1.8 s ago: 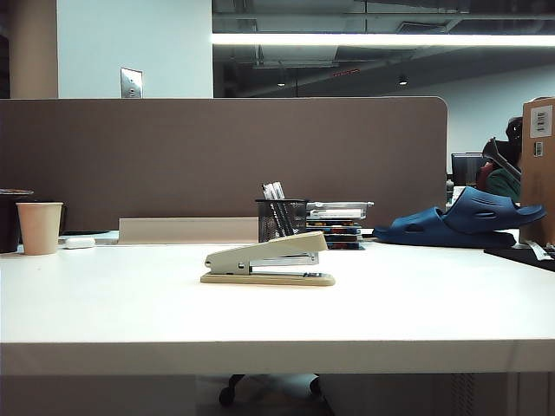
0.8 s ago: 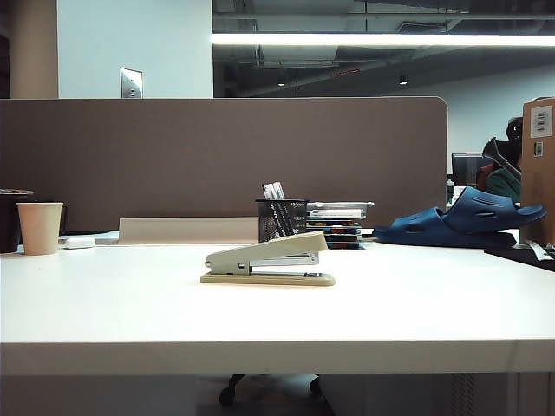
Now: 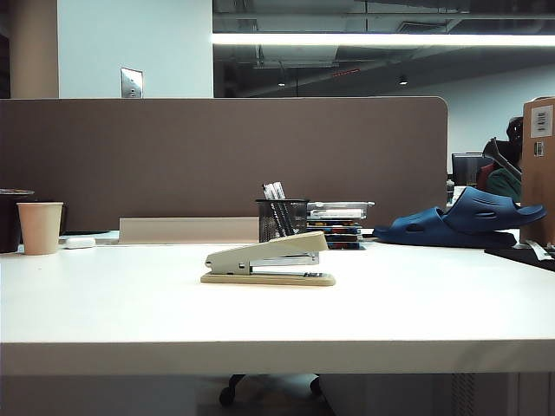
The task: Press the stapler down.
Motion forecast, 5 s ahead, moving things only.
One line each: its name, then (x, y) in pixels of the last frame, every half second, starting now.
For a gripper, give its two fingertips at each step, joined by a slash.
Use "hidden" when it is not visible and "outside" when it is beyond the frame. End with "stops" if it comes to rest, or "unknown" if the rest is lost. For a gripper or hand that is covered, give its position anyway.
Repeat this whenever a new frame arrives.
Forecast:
robot's right gripper: outside outside outside (379, 78)/(379, 78) (323, 165)/(323, 165) (311, 221)/(311, 221) (311, 237)/(311, 237) (315, 243)/(315, 243) (315, 245)/(315, 245) (315, 245)/(315, 245) (313, 233)/(313, 233)

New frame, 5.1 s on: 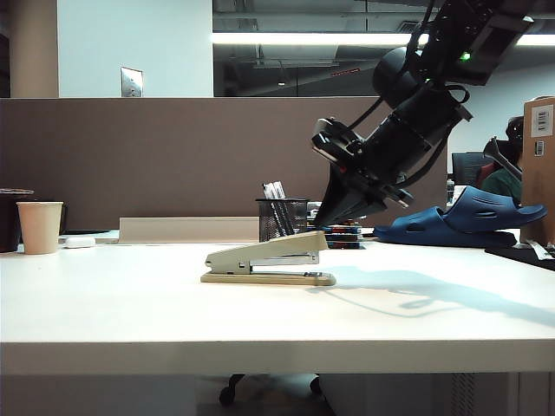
robot's left gripper: (1, 179)/(1, 179) outside outside outside outside outside outside outside outside outside outside
robot's right gripper: (312, 228)/(312, 228) (310, 186)/(310, 186) (332, 91)/(332, 91) outside outside outside outside outside outside outside outside

